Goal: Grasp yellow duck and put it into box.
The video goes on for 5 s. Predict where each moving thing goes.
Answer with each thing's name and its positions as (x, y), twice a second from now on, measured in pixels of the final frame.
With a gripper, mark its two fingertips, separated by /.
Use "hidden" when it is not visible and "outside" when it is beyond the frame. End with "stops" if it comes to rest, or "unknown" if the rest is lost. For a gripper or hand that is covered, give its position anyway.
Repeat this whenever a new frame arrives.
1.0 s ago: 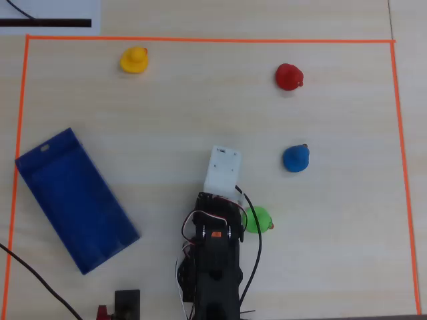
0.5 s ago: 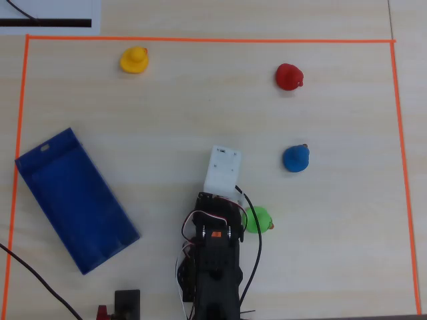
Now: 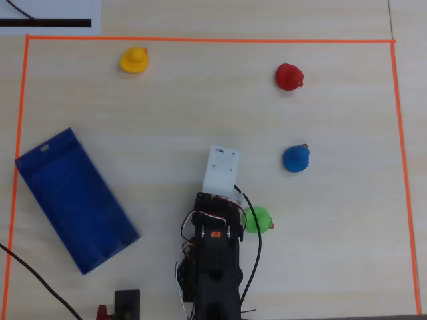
yellow rubber duck: (134, 60) (134, 60) (134, 60) (134, 60) (134, 60) (134, 58) (133, 54) (133, 49) (153, 93) hidden hidden
gripper: (214, 199)/(214, 199) (214, 199)/(214, 199) (214, 199)/(214, 199) (210, 163)/(185, 157) (168, 78)/(134, 65) (151, 65)/(118, 55) (148, 56)/(125, 50) (145, 54)/(141, 53) (161, 89)/(157, 88) (171, 176)/(167, 174) (83, 211)/(78, 212)

